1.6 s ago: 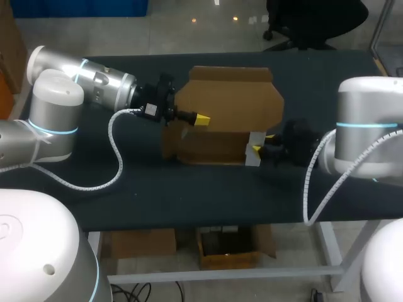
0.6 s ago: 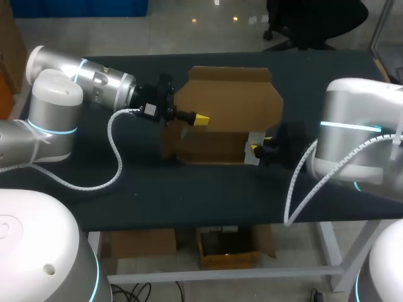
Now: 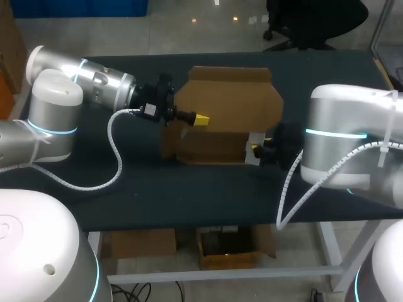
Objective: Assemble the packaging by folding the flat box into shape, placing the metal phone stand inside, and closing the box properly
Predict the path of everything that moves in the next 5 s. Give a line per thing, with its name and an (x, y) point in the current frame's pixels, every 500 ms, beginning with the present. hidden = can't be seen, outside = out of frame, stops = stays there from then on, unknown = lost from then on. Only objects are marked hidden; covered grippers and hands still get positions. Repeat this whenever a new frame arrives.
robot's left gripper: (203, 119) (203, 118) (204, 118) (205, 118) (205, 119) (204, 119) (205, 119) (204, 119) (204, 119) (203, 119) (206, 110)

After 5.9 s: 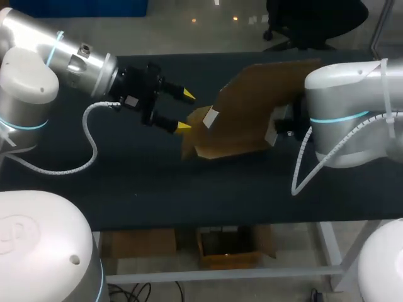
cardboard mailer box: (248, 107) (253, 98) (258, 89) (257, 85) (252, 84) (248, 84) (236, 94) (234, 96) (229, 109) (231, 113) (231, 118)
robot's left gripper: (187, 111) (176, 119) (170, 120) (167, 119) (166, 119) (163, 115) (160, 118) stops
robot's right gripper: (279, 123) (279, 117) (278, 113) (275, 114) (276, 113) (283, 117) (280, 122) (279, 122) (278, 129) (280, 136) (277, 136)

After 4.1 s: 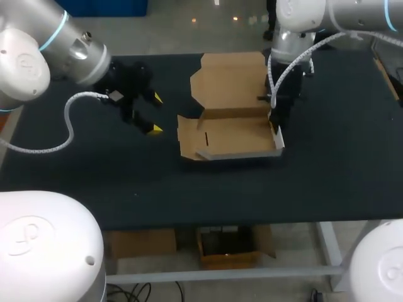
cardboard mailer box: (231, 110) (231, 114) (231, 118) (230, 119) (227, 127) stops
robot's right gripper: (280, 130) (278, 136) (277, 136) (276, 137) (275, 146) (274, 150) stops

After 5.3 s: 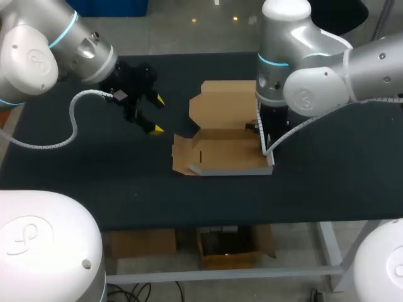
robot's left gripper: (159, 115) (159, 115) (159, 115) (159, 115) (159, 115) (159, 115) (159, 115) (159, 115) (159, 115) (161, 120) (165, 134)

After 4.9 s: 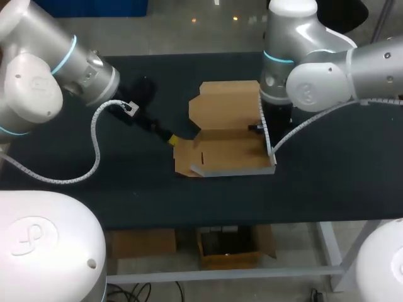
robot's left gripper: (164, 132) (165, 135) (166, 138) (166, 147) (172, 149) (179, 150) (183, 148) (191, 143) (198, 144) (181, 140) (162, 147)

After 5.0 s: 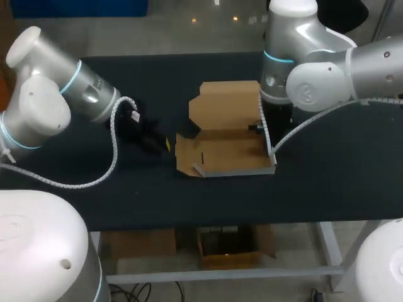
robot's left gripper: (162, 147) (168, 153) (178, 151) (191, 150) (199, 149) (203, 149) (204, 149) (202, 147) (201, 149) (202, 151) (201, 153)

